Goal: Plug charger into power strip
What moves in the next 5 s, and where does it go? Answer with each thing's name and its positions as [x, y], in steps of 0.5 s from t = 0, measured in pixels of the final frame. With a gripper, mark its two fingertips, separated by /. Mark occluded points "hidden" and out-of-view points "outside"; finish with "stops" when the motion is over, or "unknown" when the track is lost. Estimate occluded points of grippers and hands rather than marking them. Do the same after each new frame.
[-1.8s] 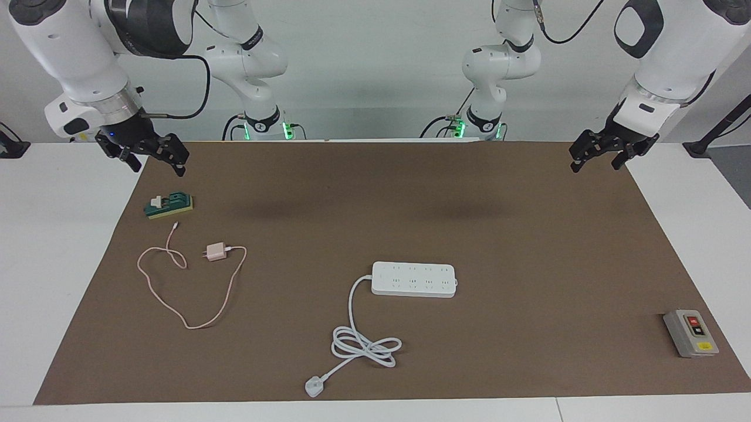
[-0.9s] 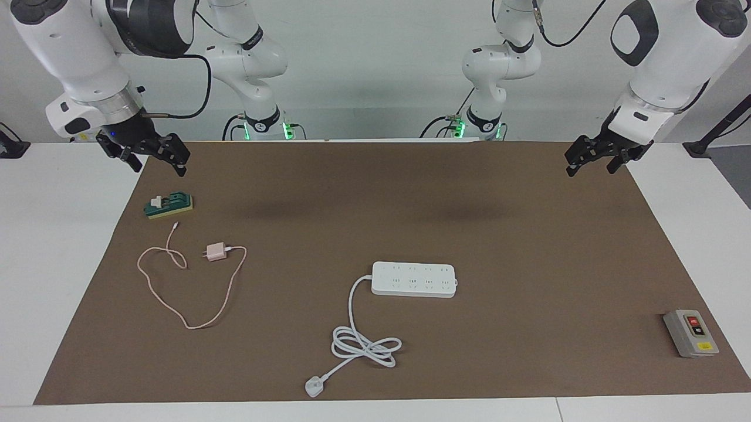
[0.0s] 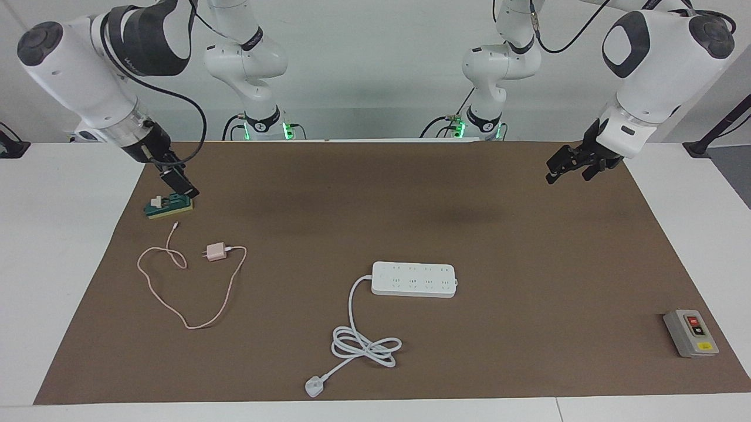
pink charger with cable: [216, 251] [216, 251] [216, 251] [216, 251] [216, 251] [216, 251] [216, 251] [216, 250] [216, 248] [218, 244] [241, 234]
robot's left gripper: [550, 180]/[584, 176] [524, 184]/[547, 181] [508, 176]/[522, 187] [498, 191]/[504, 214] [485, 215]/[485, 241] [468, 215]/[467, 237] [447, 199]/[444, 218] [435, 181]/[429, 202] [423, 174]/[417, 196] [420, 182]/[414, 203] [419, 187]/[413, 207]
robot's right gripper: [183, 170]/[195, 195] [207, 197]/[206, 227] [212, 217]/[208, 247] [211, 227]/[211, 255] [216, 235]/[217, 262] [212, 236]/[212, 262] [213, 235]/[214, 261] [215, 236]/[216, 260] [218, 242]/[219, 255] [220, 241]/[221, 253] [236, 231]/[237, 245]

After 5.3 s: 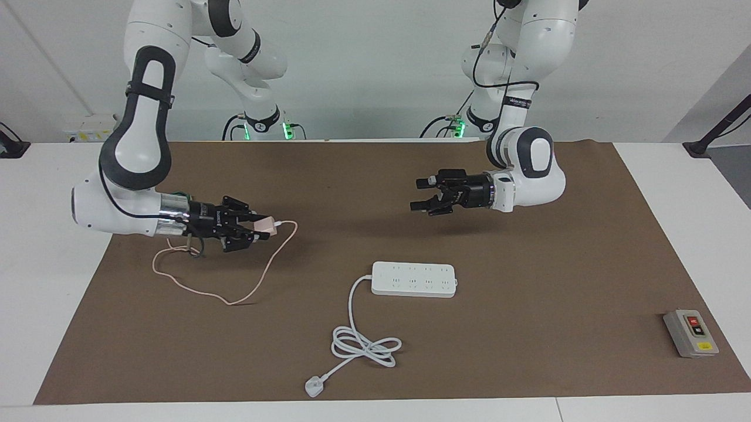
pink charger with cable: [265, 226] [320, 215] [364, 211] [381, 208] [395, 207] stops
robot's left gripper: [419, 186]/[413, 206] [420, 187]/[413, 208] [421, 188]/[415, 210] [423, 201]/[419, 221] [410, 205]/[410, 224] [408, 202]/[409, 223] [407, 200]/[410, 223] [407, 198]/[410, 222] [403, 201]/[406, 220] [402, 210]/[404, 218] [403, 210]/[405, 218]
robot's right gripper: [267, 221]/[269, 236] [322, 211]/[325, 226] [368, 207]/[371, 221] [383, 202]/[386, 217] [398, 200]/[401, 214] stops

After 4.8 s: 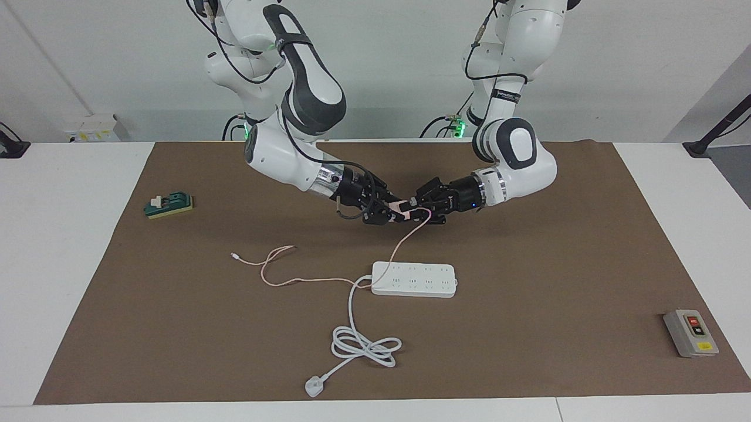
pink charger with cable: [399, 209] [400, 209] [402, 209] [442, 216] [483, 208] [526, 191] [516, 207] [490, 209] [481, 218] [486, 223] [484, 233]
robot's left gripper: [403, 210]/[405, 218] [403, 210]/[405, 218] [406, 208]/[408, 217] [447, 215]/[450, 224] [487, 210]/[493, 216] [530, 191]/[540, 192] [520, 212]/[526, 205] [493, 214]/[497, 204] [483, 224]/[487, 215] [493, 228]/[494, 217] [492, 239]/[489, 228]
robot's right gripper: [400, 204]/[402, 218] [399, 200]/[402, 221] [391, 199]/[397, 226] [352, 219]/[366, 238] [275, 216]/[299, 228] [232, 175]/[263, 185] [205, 169]/[237, 180] [185, 175]/[220, 182] [153, 178]/[191, 180] [156, 179]/[197, 178] [159, 178]/[200, 177]

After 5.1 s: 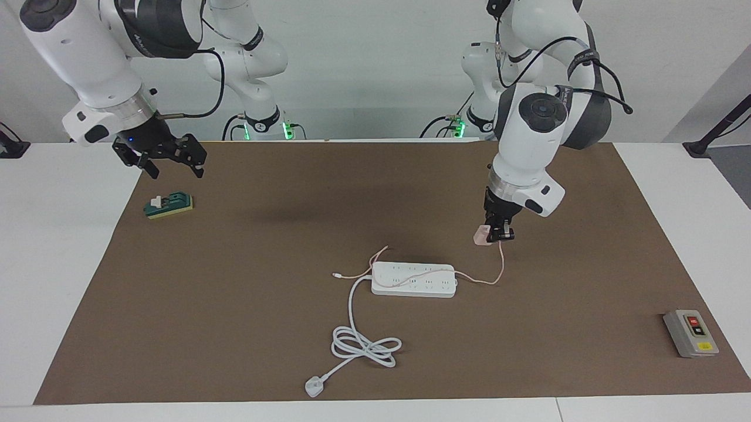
pink charger with cable: [483, 236] [486, 234] [474, 170] [470, 175] [476, 216] [471, 249] [454, 271] [446, 269] stops
robot's left gripper: [492, 239]/[489, 229] [494, 238]/[492, 227] [478, 171]/[480, 161] [472, 166]/[475, 156] [485, 227]/[485, 216] [483, 256]/[482, 245] [458, 277]/[457, 267] [451, 274]/[451, 264] [454, 269]/[453, 258] stops

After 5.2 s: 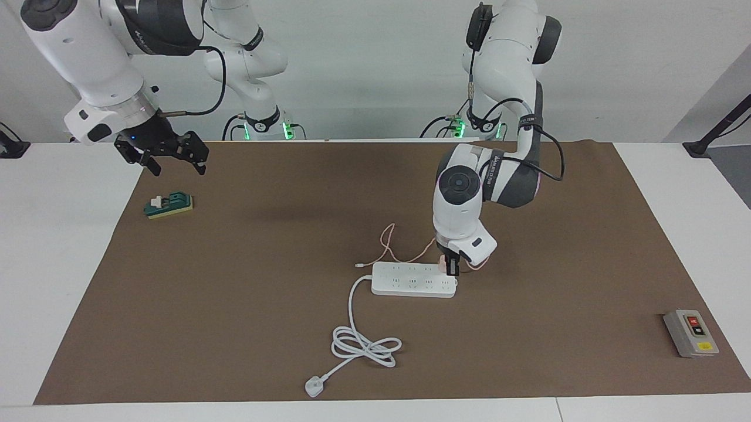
robot's left gripper: [452, 268]/[452, 258] [451, 269]/[451, 258] [451, 269]/[451, 259] [450, 271]/[450, 261] [450, 272]/[450, 261] [450, 272]/[450, 261] [450, 280]/[450, 249] [497, 221]/[498, 190] [521, 211]/[538, 186] [544, 204]/[584, 198] [551, 202]/[594, 204]

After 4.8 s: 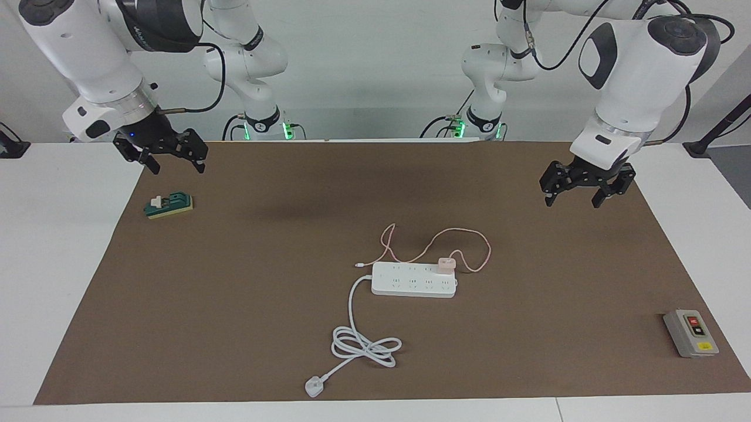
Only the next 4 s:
robot's left gripper: [551, 202]/[594, 203] [548, 205]/[591, 206] [547, 210]/[587, 206] [552, 205]/[592, 199] [562, 190]/[599, 182] stops

